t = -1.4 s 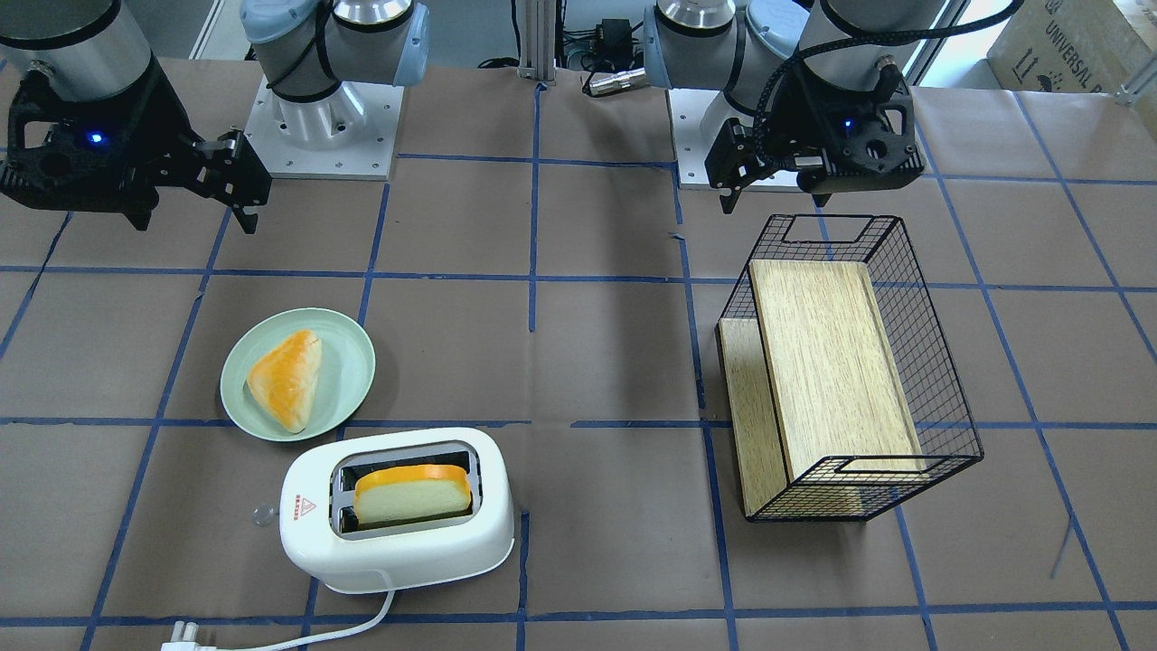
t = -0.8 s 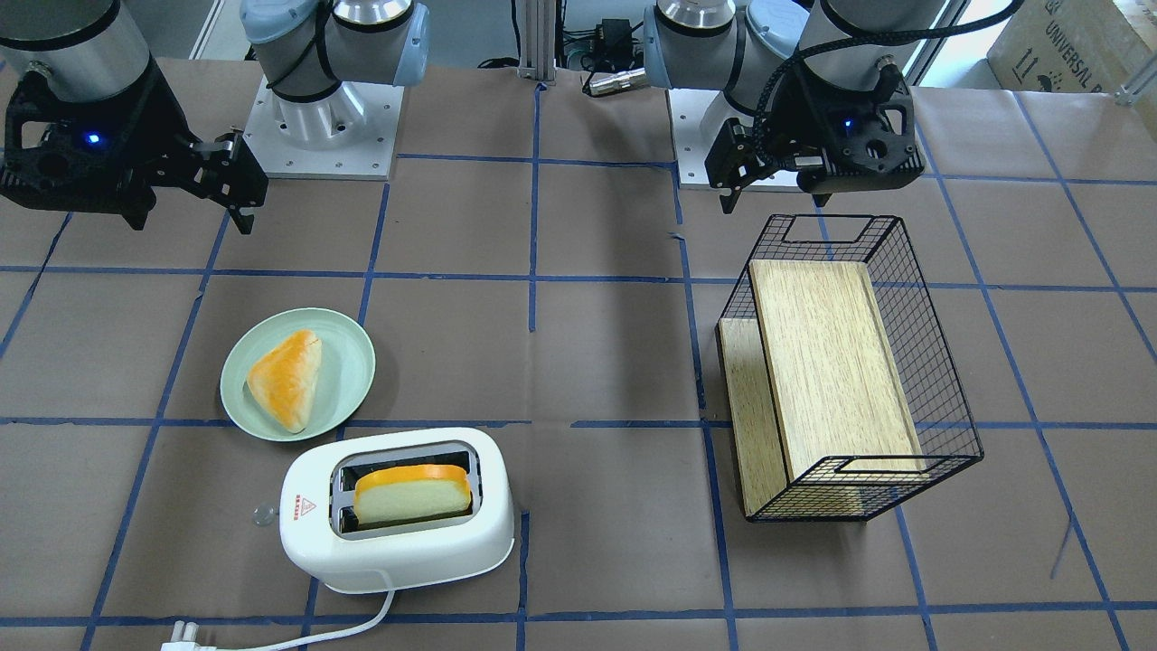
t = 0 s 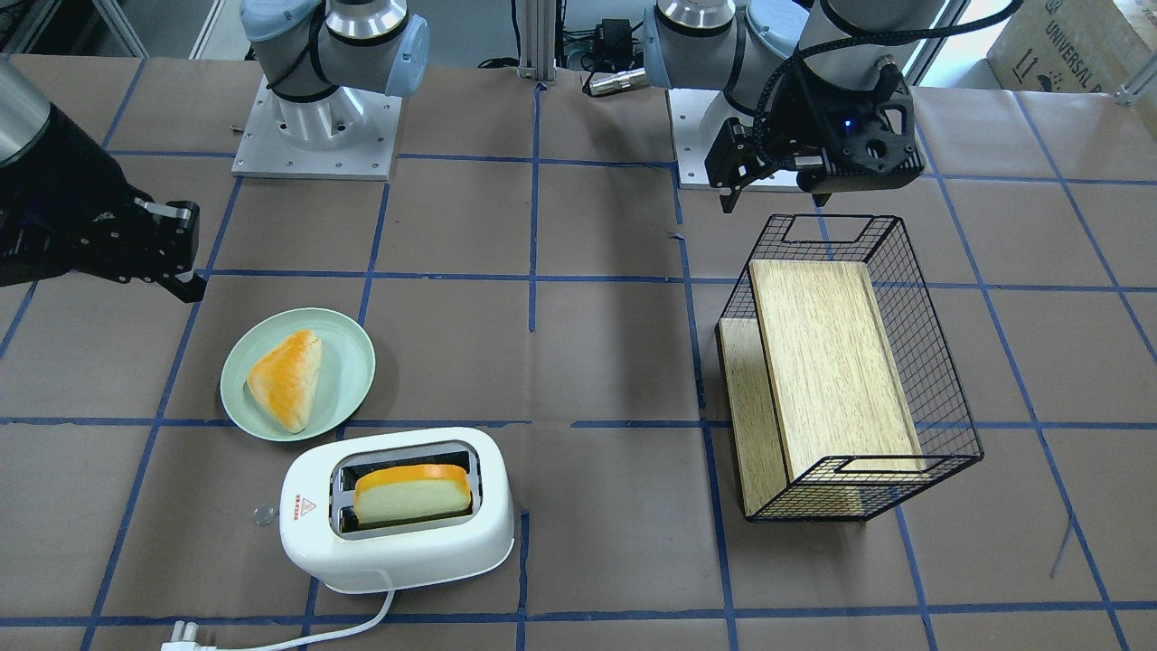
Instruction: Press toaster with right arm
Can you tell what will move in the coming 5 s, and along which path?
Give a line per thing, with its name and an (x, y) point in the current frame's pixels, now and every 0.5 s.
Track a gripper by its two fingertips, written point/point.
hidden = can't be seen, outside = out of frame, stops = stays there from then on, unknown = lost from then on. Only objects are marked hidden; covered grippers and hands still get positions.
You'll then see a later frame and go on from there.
left black gripper: (193, 302)/(202, 293) (200, 400)/(207, 390) (221, 469)/(224, 458) (239, 505)/(239, 494) (252, 508)/(252, 499) (265, 512)/(265, 503) (272, 517)/(272, 508) (275, 521)/(275, 513) (278, 526)/(278, 518) (274, 471)/(276, 464) (269, 408)/(272, 401)

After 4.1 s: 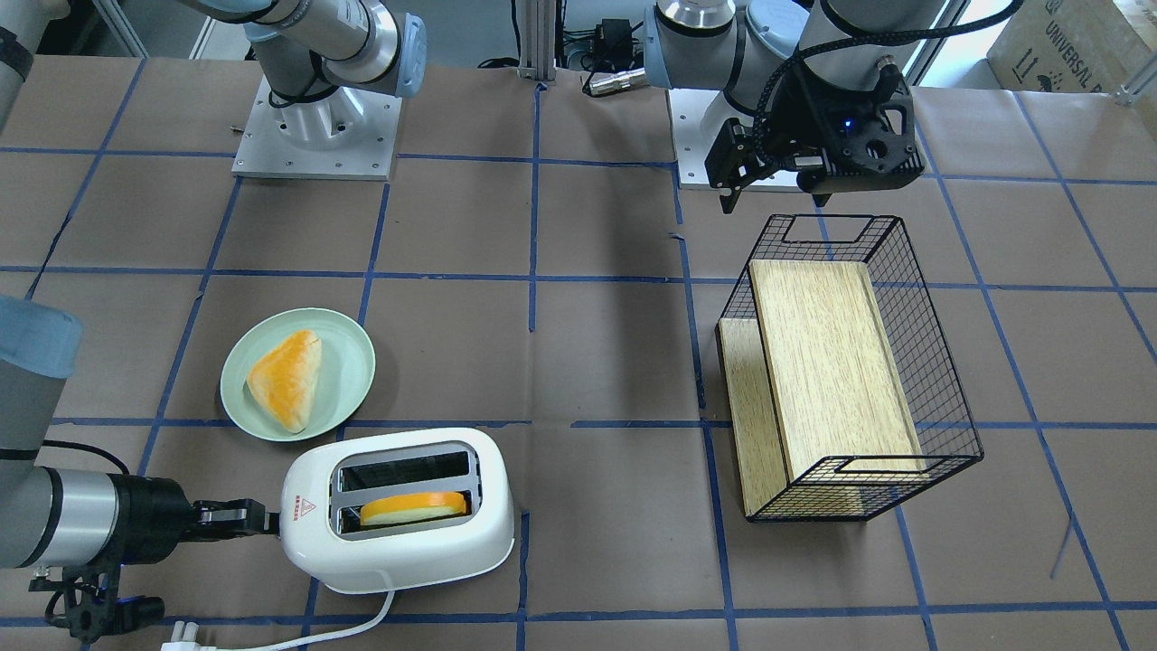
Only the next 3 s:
left black gripper: (278, 526)/(278, 519) (273, 464)/(275, 456) (268, 401)/(272, 394) (267, 336)/(272, 329) (281, 259)/(286, 254) (274, 234)/(279, 228) (262, 222)/(268, 217)

